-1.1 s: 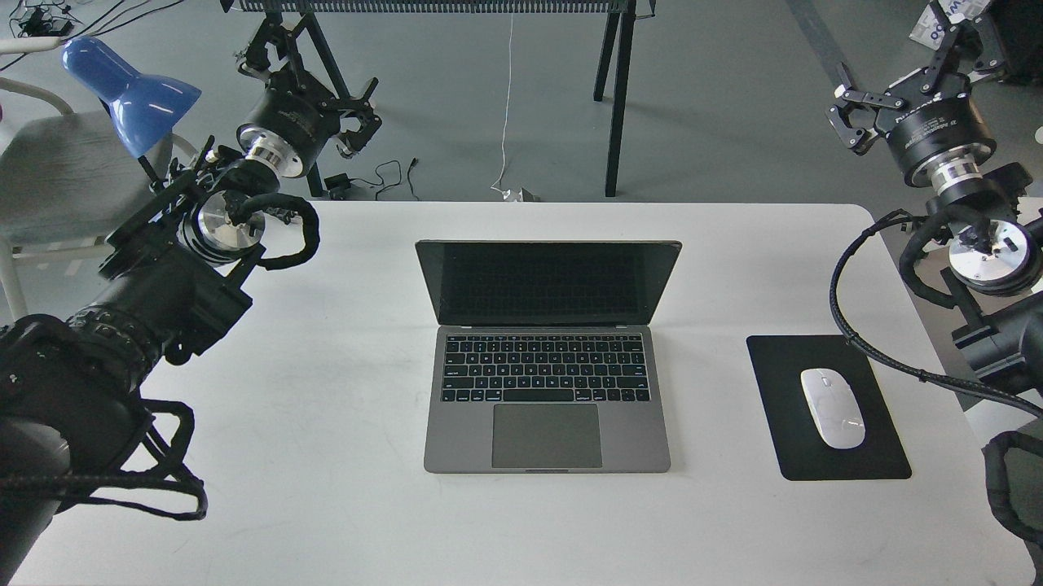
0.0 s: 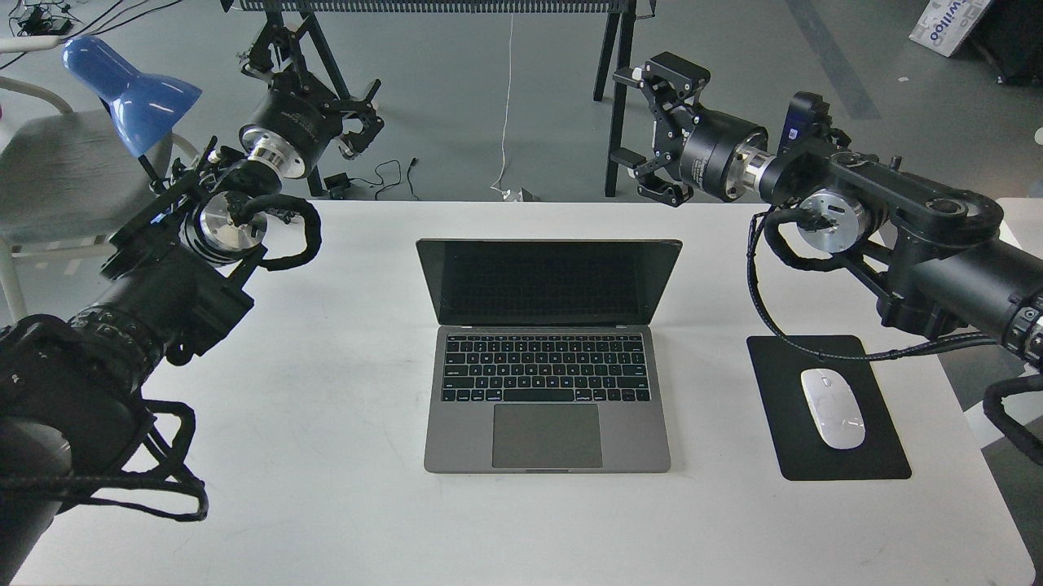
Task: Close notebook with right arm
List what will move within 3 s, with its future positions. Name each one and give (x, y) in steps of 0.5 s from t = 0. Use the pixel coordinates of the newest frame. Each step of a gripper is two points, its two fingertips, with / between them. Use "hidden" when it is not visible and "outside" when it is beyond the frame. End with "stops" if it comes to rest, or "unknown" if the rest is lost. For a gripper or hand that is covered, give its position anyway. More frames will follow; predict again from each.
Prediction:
grey laptop: (548, 356) (548, 370) (548, 390) (547, 398) stops
robot's right gripper: (613, 75)/(611, 151) (586, 165)/(596, 233) (592, 264)/(607, 324) (594, 335)/(616, 388) (588, 358)/(611, 409) (643, 235)/(653, 295) outside/(798, 77)

